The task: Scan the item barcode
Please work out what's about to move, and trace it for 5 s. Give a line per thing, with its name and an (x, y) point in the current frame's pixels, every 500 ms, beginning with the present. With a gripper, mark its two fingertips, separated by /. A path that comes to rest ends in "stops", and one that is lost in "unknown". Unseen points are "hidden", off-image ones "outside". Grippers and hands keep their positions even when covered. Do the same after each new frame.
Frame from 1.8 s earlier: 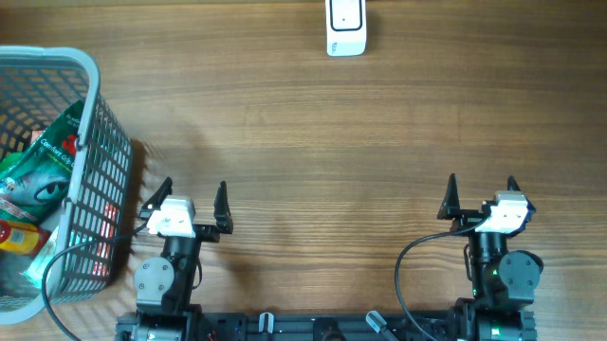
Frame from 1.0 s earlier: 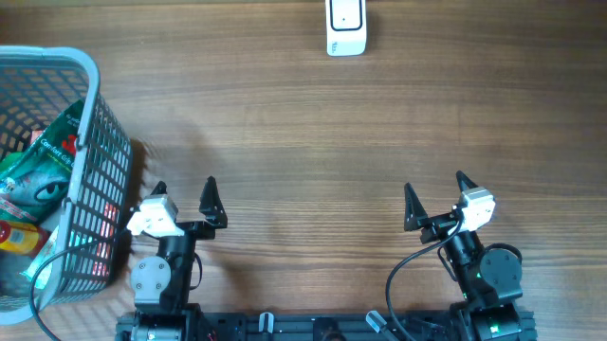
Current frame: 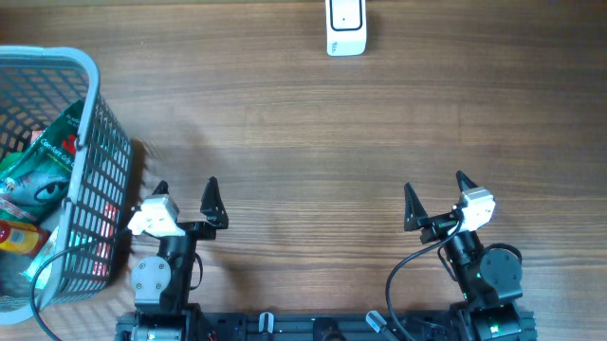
robot's left gripper: (165, 182)/(211, 179) (166, 182)/(212, 179) (172, 176)/(220, 180) (155, 132)/(208, 131) (150, 141)/(204, 132) outside/(19, 139) (26, 247)/(49, 198) (49, 258)/(71, 217) (65, 261)/(84, 231) (62, 229)/(63, 229) (16, 108)/(16, 108)

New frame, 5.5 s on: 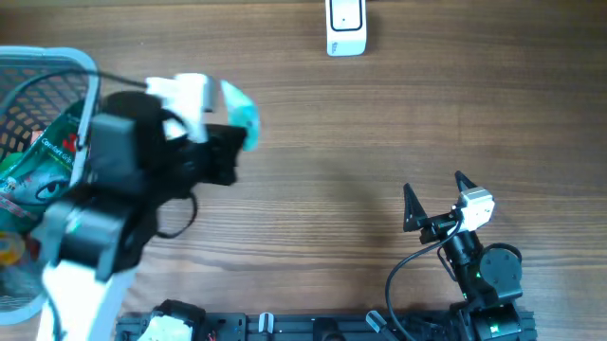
light teal wipes packet: (240, 115) hidden hidden hidden (271, 186) stops
red and yellow sauce bottle with green cap: (7, 247) (7, 247) (7, 247) (7, 247) hidden (6, 246) (5, 245) (3, 226) (17, 149) (124, 87) (307, 136)
dark green glove package: (36, 170) (36, 170) (36, 170) (36, 170) (36, 170) (36, 171) (35, 172) (35, 173) (36, 176) (37, 183) (36, 186)
robot's left gripper: (242, 132)/(242, 132) (297, 185)/(297, 185) (248, 178)/(275, 204) (185, 106)/(247, 92) outside outside outside outside outside (107, 73)/(113, 60) (284, 123)/(302, 120)

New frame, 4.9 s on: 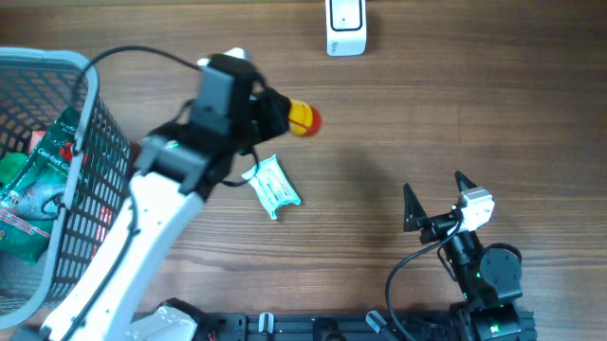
red and yellow sauce bottle with green cap: (293, 117) (296, 175) (304, 176) (303, 175) (300, 175) stops
dark green glove package: (36, 186) (36, 186) (36, 186) (36, 186) (36, 186) (36, 186) (36, 186) (36, 186) (37, 192) (19, 129) (73, 73)
robot's left gripper: (265, 109)/(282, 103) (286, 164)/(303, 165) (296, 158)/(316, 156) (283, 161)/(312, 160) (193, 100)/(254, 77) outside outside (41, 185)/(10, 144) (63, 171)/(61, 167) (4, 132)/(4, 131) (32, 81)/(32, 81)

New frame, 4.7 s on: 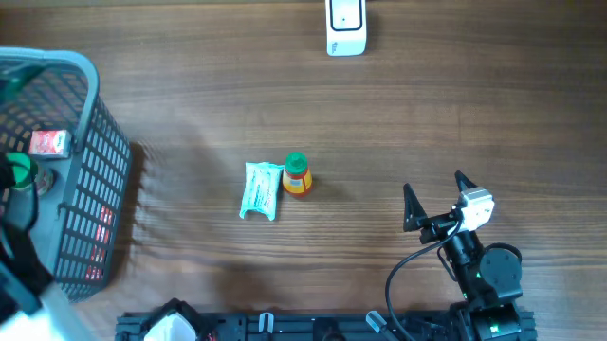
dark green glove package: (6, 83) (119, 66) (184, 126) (232, 149) (252, 165) (245, 170) stops
jar with green lid: (27, 173) hidden (25, 173) (25, 173) (25, 173) (25, 173) hidden (25, 173) (26, 174) (33, 180) (64, 176)
robot's left gripper: outside (156, 73)/(156, 72) (205, 154)/(205, 154) (255, 182)/(255, 183) (259, 173)/(281, 176) (255, 149)/(304, 155) (185, 72)/(248, 71) outside/(3, 89) (17, 198)/outside (31, 193)/(17, 161) (20, 177)/(9, 150)

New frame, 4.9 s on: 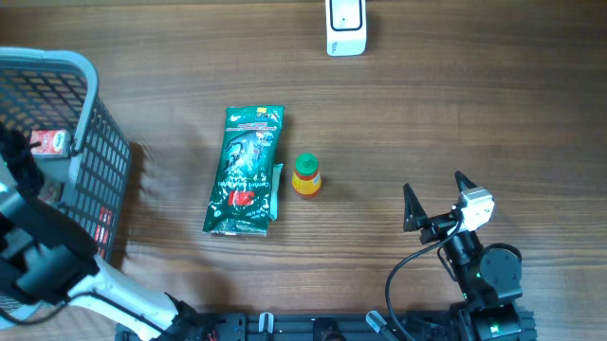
jar with green lid: (38, 185) (166, 141) (295, 98) hidden hidden hidden (379, 158) stops
robot's left gripper: (33, 192)/(24, 168) (40, 111)/(31, 72) (265, 88)/(286, 60) (363, 149)/(392, 138) (370, 157)/(398, 149) (366, 159)/(402, 149) (309, 123)/(355, 109) outside/(1, 88) (5, 181)/(2, 130) (27, 172)/(23, 143) (51, 159)/(47, 145)

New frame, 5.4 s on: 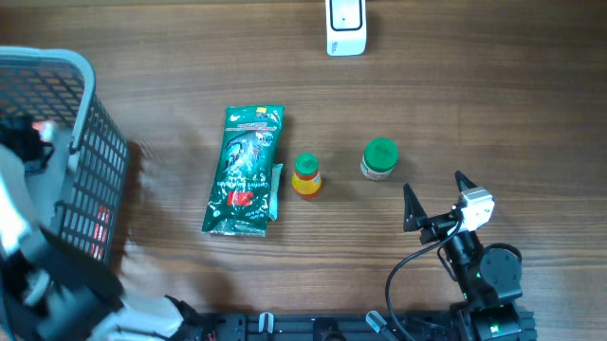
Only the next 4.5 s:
small red and white tissue pack: (37, 133) (132, 142) (243, 184) (278, 202) (291, 210) stops
robot's left gripper: (33, 145)/(33, 144) (146, 148)/(146, 148) (233, 193)/(234, 193) (268, 210)/(268, 210) (274, 211)/(280, 199) (271, 209)/(298, 168) (241, 162)/(286, 140) (163, 89)/(225, 64) outside (24, 214)/outside

